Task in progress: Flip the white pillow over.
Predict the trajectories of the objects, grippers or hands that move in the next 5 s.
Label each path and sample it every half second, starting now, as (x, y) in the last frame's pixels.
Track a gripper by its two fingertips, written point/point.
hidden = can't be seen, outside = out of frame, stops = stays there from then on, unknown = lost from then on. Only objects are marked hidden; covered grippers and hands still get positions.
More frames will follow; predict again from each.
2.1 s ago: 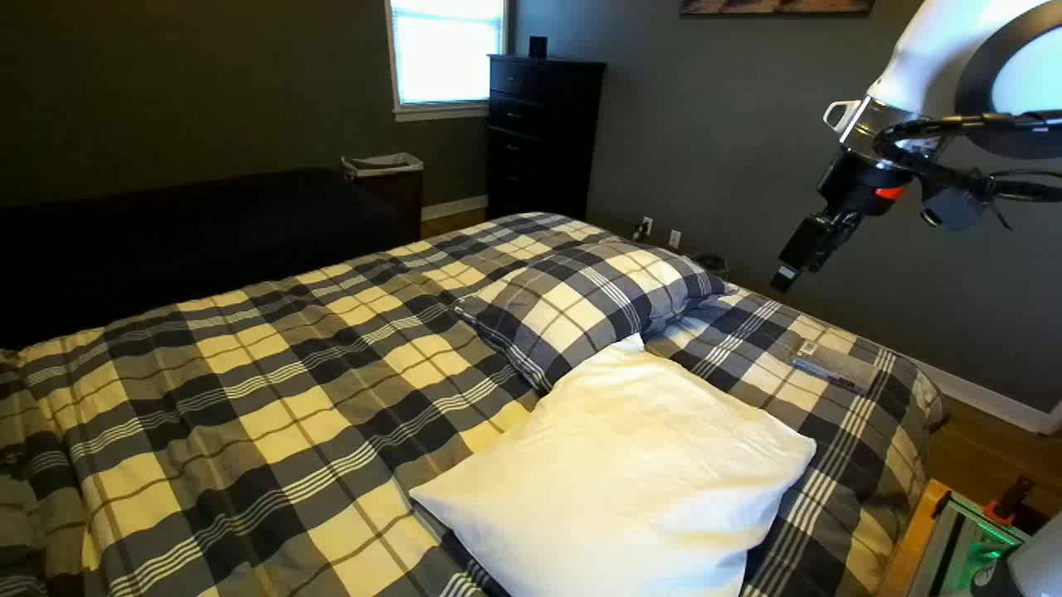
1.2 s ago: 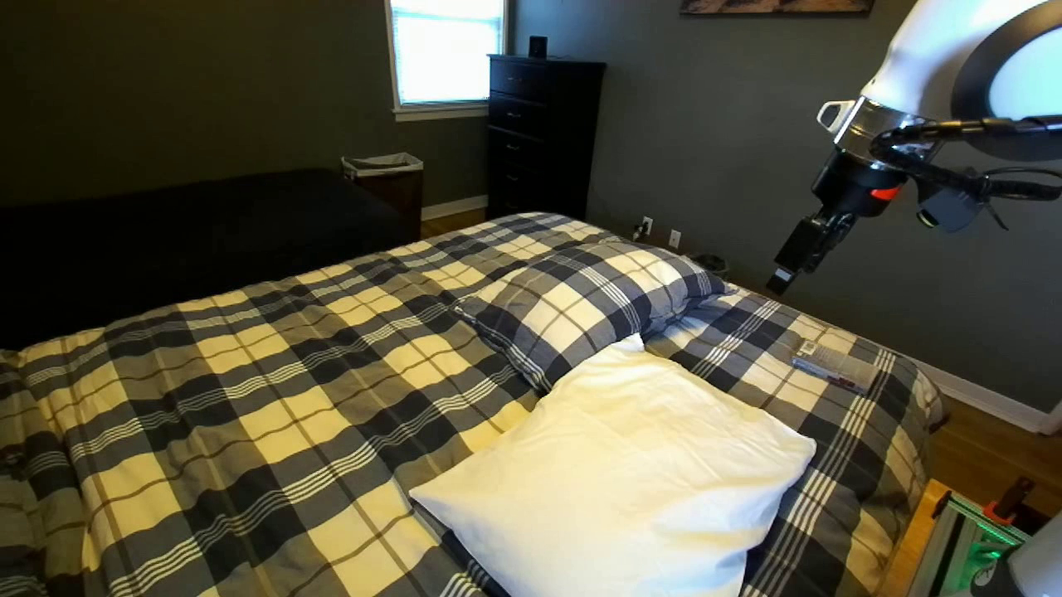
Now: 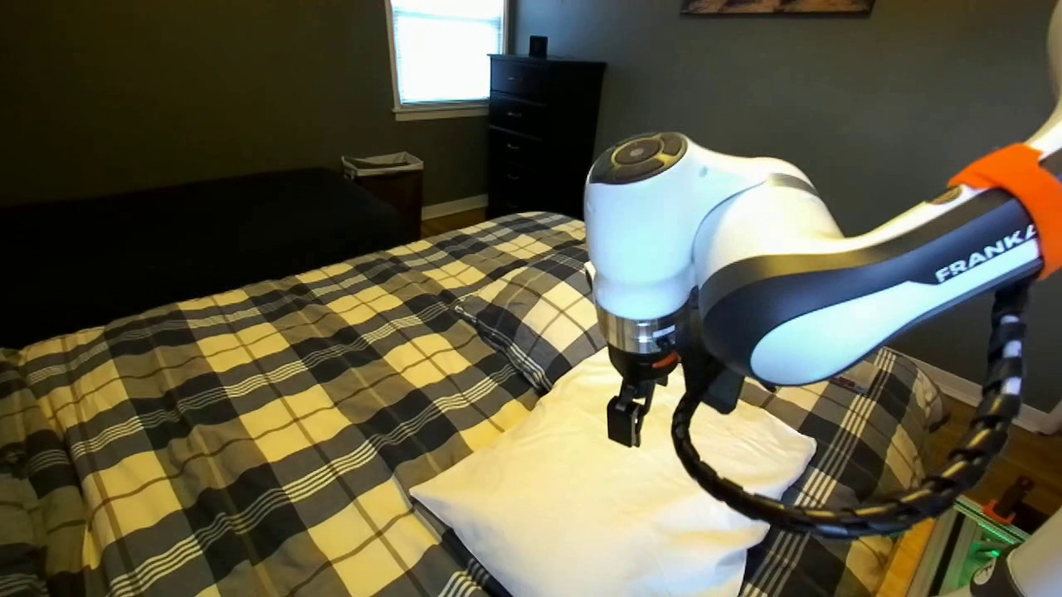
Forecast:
white pillow: (621, 486) (621, 486) (621, 486) (621, 486) (621, 486) (621, 486) (621, 486) (621, 486) (621, 485) (624, 479) (634, 461)
gripper: (657, 383)/(633, 438) (638, 419)/(614, 479) (641, 431)/(616, 493) (643, 471)/(605, 534) (623, 504)/(581, 561) (587, 525)/(547, 582) (561, 547)/outside (553, 555)/outside (547, 560)/(532, 594) (543, 547)/(539, 557) (574, 474)/(570, 482)

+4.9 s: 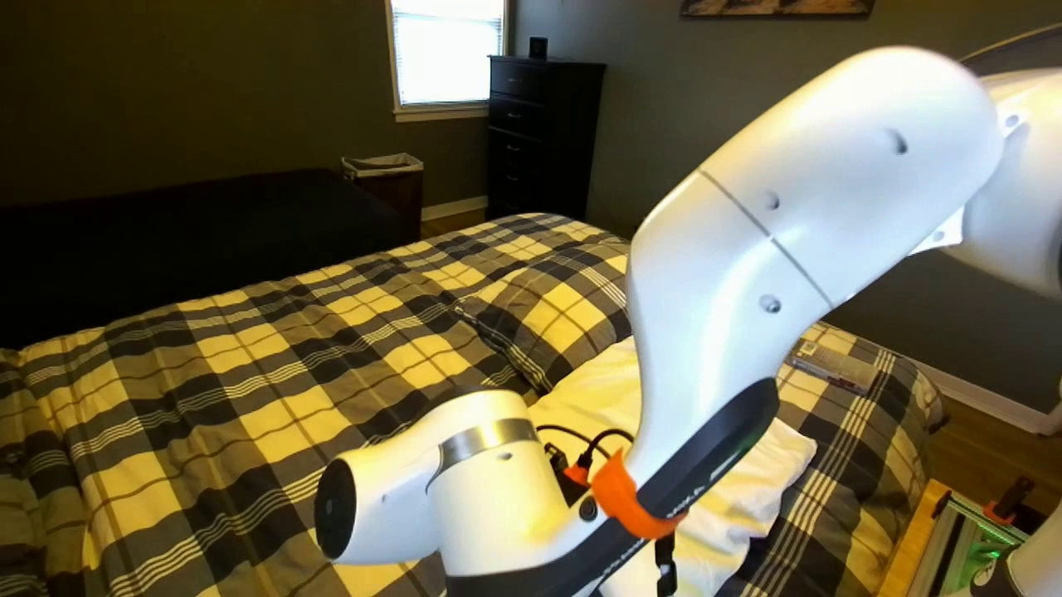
white pillow: (631, 466) (653, 430) (673, 400) (684, 395) (692, 380) (726, 332) (763, 299) (790, 288) (810, 297) (772, 283) (730, 305)
gripper: (568, 486)/(564, 494) (628, 395)/(624, 402) (691, 337)/(686, 344) (693, 341)/(688, 348) (705, 318)/(700, 325) (755, 248)/(749, 255) (815, 194)/(809, 200) (826, 168)/(819, 175) (835, 139)/(826, 146) (796, 123)/(788, 130) (746, 144)/(739, 151)

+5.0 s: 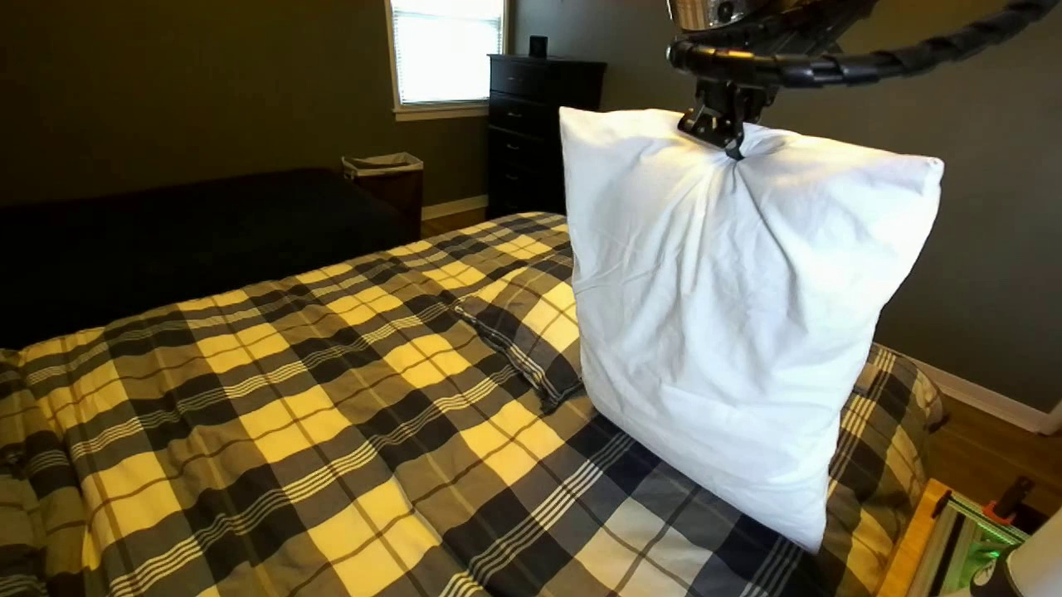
white pillow: (730, 305) (729, 308) (728, 310) (740, 325) (751, 340) (756, 361) (751, 396) (745, 430) (743, 441) stops
gripper: (746, 144)/(739, 151) (731, 140)/(723, 147) (736, 139)/(728, 145) (755, 156)/(748, 161) (785, 171)/(779, 177) (810, 173)/(796, 189) (823, 153)/(786, 196) (815, 182)/(776, 230) (776, 259)/(740, 304) (744, 299)/(708, 339) (775, 274)/(734, 306)

